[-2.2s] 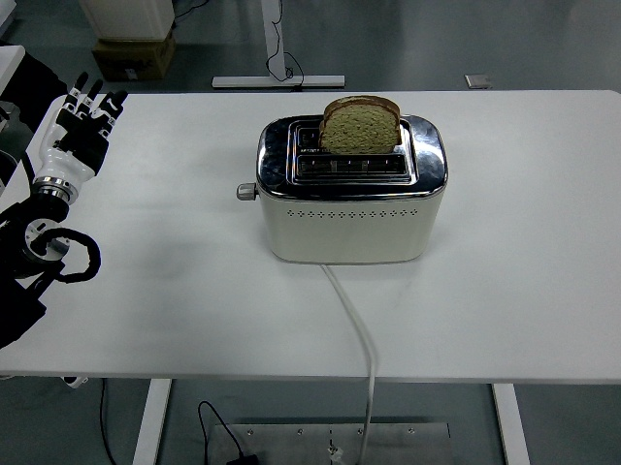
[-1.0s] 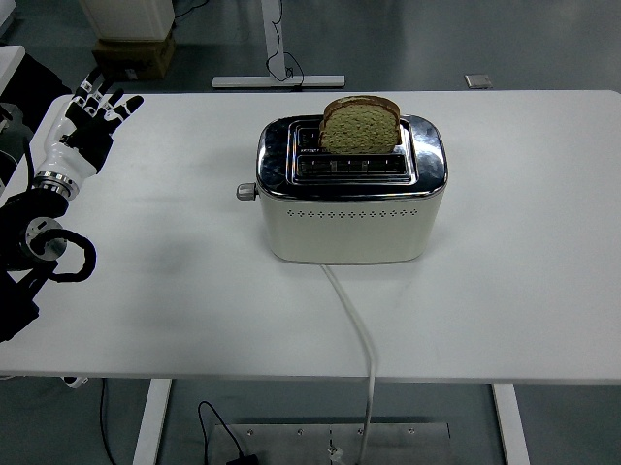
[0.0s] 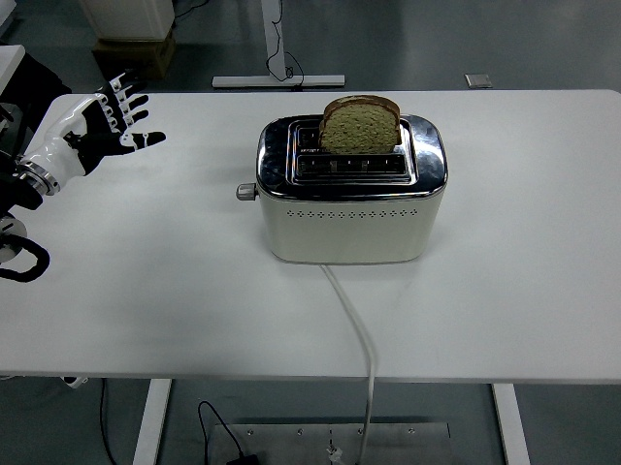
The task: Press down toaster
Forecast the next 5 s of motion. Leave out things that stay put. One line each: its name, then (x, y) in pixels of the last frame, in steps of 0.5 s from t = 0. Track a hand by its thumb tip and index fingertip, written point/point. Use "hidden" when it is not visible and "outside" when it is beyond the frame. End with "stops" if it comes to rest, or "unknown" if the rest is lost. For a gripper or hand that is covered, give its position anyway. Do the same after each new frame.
black and white robot hand: (164, 137)/(147, 113) (184, 175)/(169, 134) (189, 236)/(201, 153) (194, 247)/(213, 163) (199, 252)/(227, 167) (199, 257)/(232, 172) (198, 264)/(234, 179) (201, 266)/(237, 182) (204, 267)/(241, 183) (208, 273)/(246, 189) (210, 278)/(248, 194)

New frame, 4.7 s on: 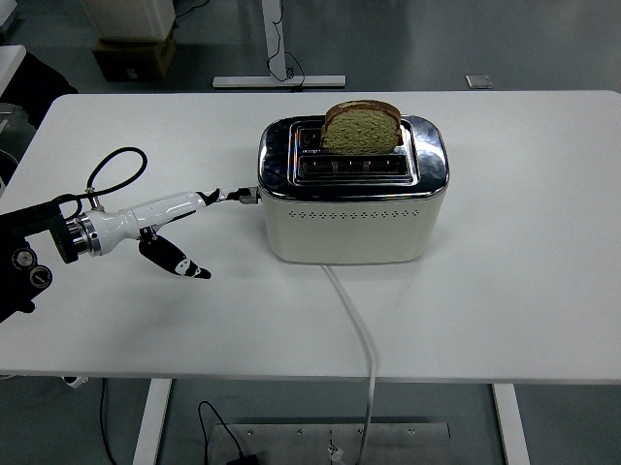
silver toaster lever: (248, 196) (248, 199) (250, 203) (251, 207) (251, 210) (252, 213) (251, 208) (247, 193) stops
slice of bread: (361, 135) (360, 138) (360, 145) (360, 150) (360, 153) (360, 156) (360, 152) (359, 131) stops
black and white robot hand: (210, 276)/(248, 192) (210, 279)/(247, 195) (212, 283)/(249, 200) (213, 287)/(250, 204) (213, 289)/(249, 207) (213, 291)/(248, 210) (212, 283)/(236, 203) (209, 246)/(207, 173) (204, 224)/(191, 180) (190, 198)/(173, 170) (171, 171)/(154, 155)

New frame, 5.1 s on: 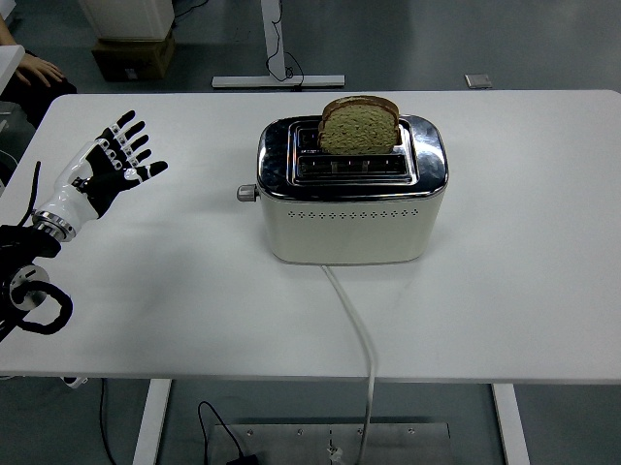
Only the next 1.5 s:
black and white robot hand: (167, 165)/(150, 152) (143, 150)/(127, 146) (125, 135)/(108, 130) (121, 125)/(107, 122)

